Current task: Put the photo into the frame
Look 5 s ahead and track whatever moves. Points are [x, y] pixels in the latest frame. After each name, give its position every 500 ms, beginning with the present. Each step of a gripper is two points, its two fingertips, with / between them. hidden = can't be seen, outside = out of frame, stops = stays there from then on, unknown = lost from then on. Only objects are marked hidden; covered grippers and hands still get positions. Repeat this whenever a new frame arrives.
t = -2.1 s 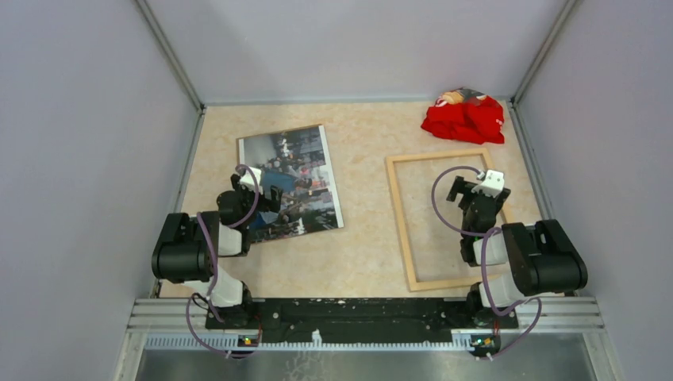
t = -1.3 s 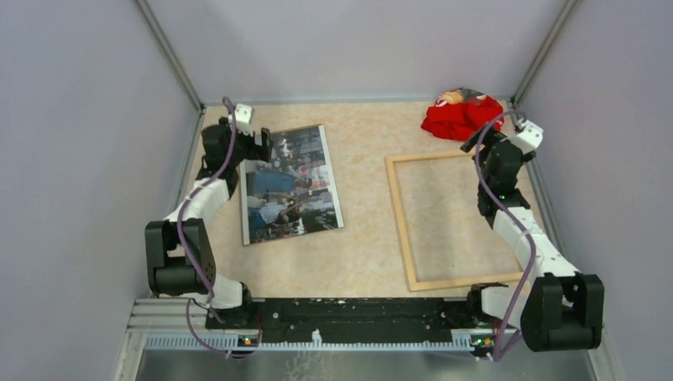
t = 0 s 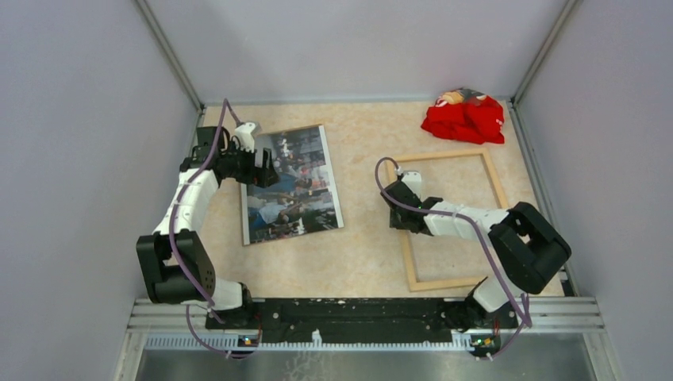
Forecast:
wooden picture frame: [450, 217] [417, 210] [364, 194] [341, 189] [357, 186] [376, 184] [393, 187] [397, 194] [387, 205] [384, 214] [385, 216]
printed photo: [290, 183] [290, 183] [290, 183] [290, 183] [290, 183] [290, 183] [290, 183] [287, 183] [281, 182] stops
brown backing board: [290, 182] [290, 182] [290, 182] [290, 182] [290, 182] [290, 182] [290, 182] [287, 182] [281, 181] stops
clear plastic sheet: [290, 183] [290, 183] [290, 183] [290, 183] [290, 183] [290, 183] [290, 183] [287, 183] [281, 182] stops
robot's left gripper: [257, 173]/[279, 179] [259, 177]/[281, 183] [265, 177]/[286, 184] [271, 175]/[292, 183] [297, 167]/[317, 181] [310, 159]/[331, 175] [309, 162]/[330, 176] [307, 164]/[329, 179] [304, 163]/[327, 178] [299, 164]/[322, 179] [292, 165]/[316, 180]
robot's right gripper: [396, 219]/[405, 220] [359, 197]/[363, 197] [325, 171]/[328, 172] [322, 155]/[323, 158] [350, 145]/[352, 153] [378, 147]/[387, 161] [402, 161]/[419, 169] [424, 181]/[437, 183] [427, 204]/[435, 205] [434, 216]/[443, 217] [435, 209]/[445, 210]

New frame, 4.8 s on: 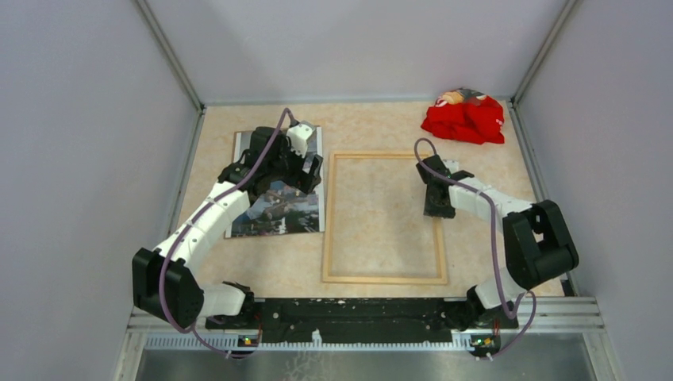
wooden picture frame: [385, 216] [385, 216] [384, 216] [385, 214] [392, 209] [400, 202] [400, 202] [402, 202] [412, 204] stops
robot's left gripper: [296, 165]/[320, 179] [285, 168]/[310, 182] [284, 169]/[308, 183] [283, 171]/[307, 185] [282, 170]/[306, 185] [272, 170]/[297, 182] [248, 173]/[273, 180] [244, 176]/[269, 183] [237, 177]/[263, 183] [203, 178]/[231, 180] [194, 184]/[222, 185]
robot's right gripper: [435, 214]/[444, 216] [443, 205]/[450, 206] [434, 196]/[453, 201] [432, 208]/[441, 211] [447, 202]/[452, 203] [440, 188]/[461, 191] [345, 195]/[366, 194] [349, 206]/[356, 206] [351, 210]/[372, 208] [313, 184]/[342, 184] [313, 187]/[340, 188]

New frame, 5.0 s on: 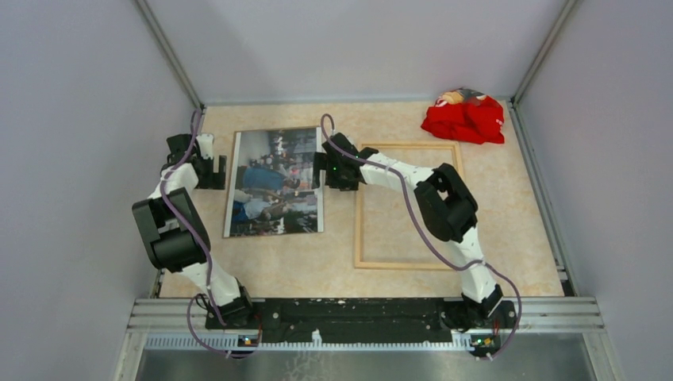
clear plastic sheet: [276, 181] [276, 181] [276, 181] [273, 181] [269, 179] [268, 177] [268, 176] [269, 177] [318, 175] [389, 173] [414, 194]
robot's left gripper: [194, 184]/[221, 185] [202, 189]/[229, 190] [208, 185]/[229, 187] [206, 184]/[228, 186] [206, 184]/[227, 186] [206, 183]/[227, 186] [206, 183]/[227, 186] [207, 183]/[227, 186] [206, 190]/[231, 195] [230, 162]/[255, 172] [315, 175]/[334, 190]
robot's right gripper: [314, 188]/[340, 189] [306, 179]/[330, 184] [301, 175]/[322, 184] [299, 175]/[318, 184] [295, 174]/[314, 181] [291, 167]/[310, 174] [289, 163]/[306, 171] [294, 168]/[298, 171] [294, 160]/[294, 160] [384, 135]/[384, 135] [434, 185]/[434, 185]

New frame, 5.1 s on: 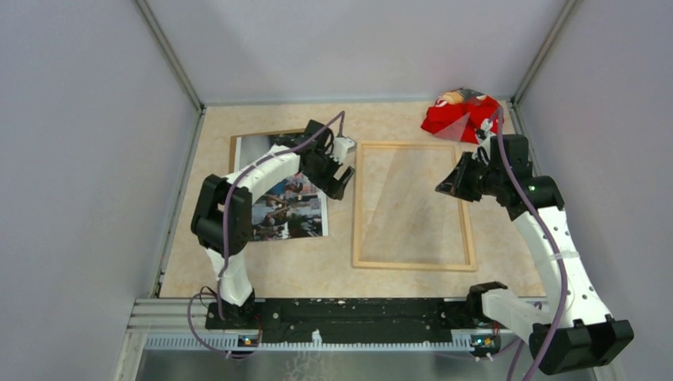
clear plastic sheet: [416, 197] [422, 200] [418, 200] [411, 198] [406, 193] [402, 184] [396, 193] [400, 202] stops
robot's left gripper: [323, 182]/[341, 197] [342, 197]/[359, 209] [347, 200]/[358, 208] [341, 196]/[352, 206] [331, 199]/[345, 211] [314, 169]/[335, 182] [299, 172]/[321, 183] [301, 180]/[322, 191] [305, 185]/[325, 196] [303, 196]/[322, 209] [303, 196]/[322, 211]
robot's right gripper: [438, 188]/[438, 188] [449, 194]/[449, 194] [444, 195]/[444, 195] [434, 189]/[434, 189] [426, 184]/[426, 185] [419, 164]/[419, 164] [410, 173]/[410, 173] [417, 200]/[419, 200] [422, 205]/[432, 209] [415, 222]/[435, 231] [403, 220]/[419, 230]

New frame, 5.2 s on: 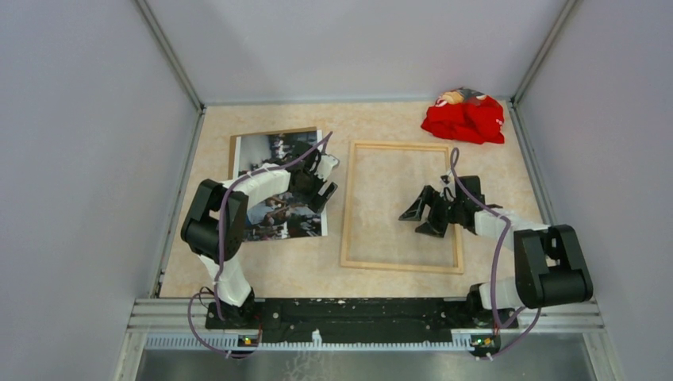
robot's left gripper: [303, 196]/[322, 210] [303, 196]/[322, 210] [303, 196]/[322, 210] [304, 195]/[322, 210] [304, 195]/[322, 210] [301, 184]/[320, 200] stops
robot's right gripper: [400, 218]/[415, 229] [399, 216]/[407, 230] [404, 199]/[409, 211] [402, 194]/[410, 205] [403, 191]/[406, 195] [408, 185]/[408, 185] [419, 186]/[419, 186] [427, 187]/[427, 187] [435, 187]/[435, 187] [432, 190]/[432, 190] [436, 183]/[436, 183]

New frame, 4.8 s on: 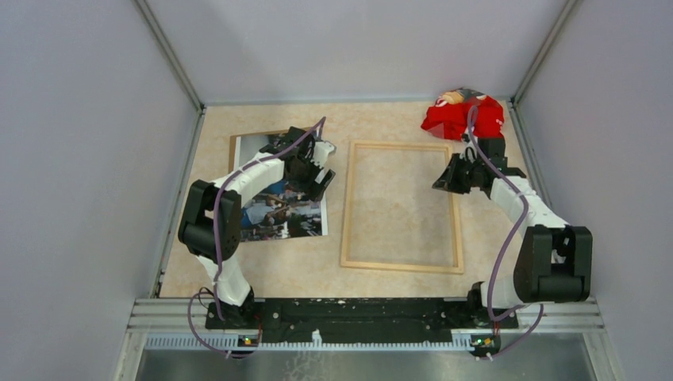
clear plastic sheet: [406, 197] [406, 196] [403, 195] [399, 193] [398, 191] [397, 188] [396, 187] [391, 183] [390, 182] [388, 180] [385, 178]
robot's left gripper: [301, 184]/[321, 199] [302, 185]/[322, 200] [322, 201]/[339, 214] [329, 205]/[340, 213] [331, 207]/[340, 213] [333, 207]/[339, 212] [334, 209]/[339, 213] stops
robot's right gripper: [435, 186]/[435, 186] [434, 184]/[434, 184] [426, 181]/[426, 181] [421, 175]/[421, 175] [420, 169]/[420, 169] [419, 166]/[419, 166] [418, 163]/[418, 163] [409, 156]/[409, 156] [406, 154]/[406, 154] [404, 148]/[404, 148] [396, 144]/[396, 145]

